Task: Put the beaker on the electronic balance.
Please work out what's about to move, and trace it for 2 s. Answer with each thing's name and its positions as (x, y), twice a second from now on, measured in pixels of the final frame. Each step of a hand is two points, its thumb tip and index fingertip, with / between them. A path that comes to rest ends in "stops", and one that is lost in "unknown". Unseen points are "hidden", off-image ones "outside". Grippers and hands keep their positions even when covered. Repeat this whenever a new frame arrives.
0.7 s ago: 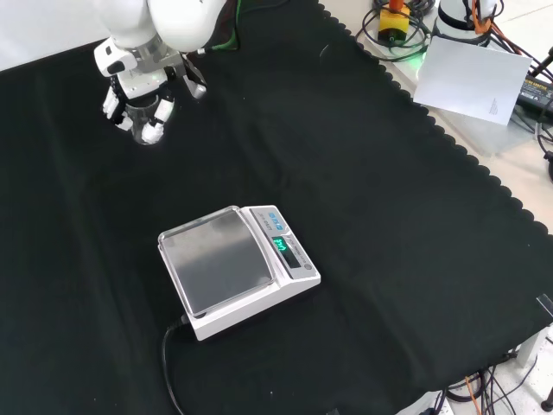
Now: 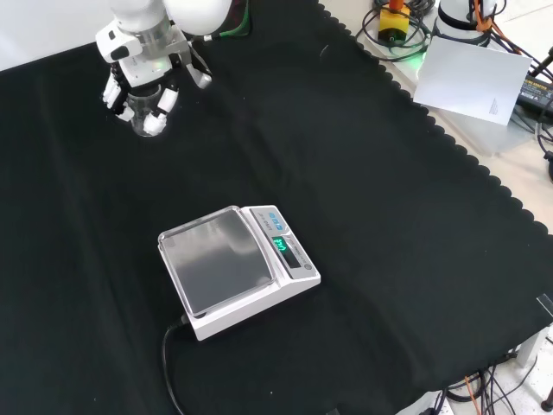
clear glass beaker: (147, 112) (168, 139) (209, 187) (228, 221) (213, 239)
white robot hand: (151, 127)/(127, 115) (177, 156)/(151, 145) (223, 204)/(196, 198) (237, 235)/(214, 233) (219, 254)/(199, 252)

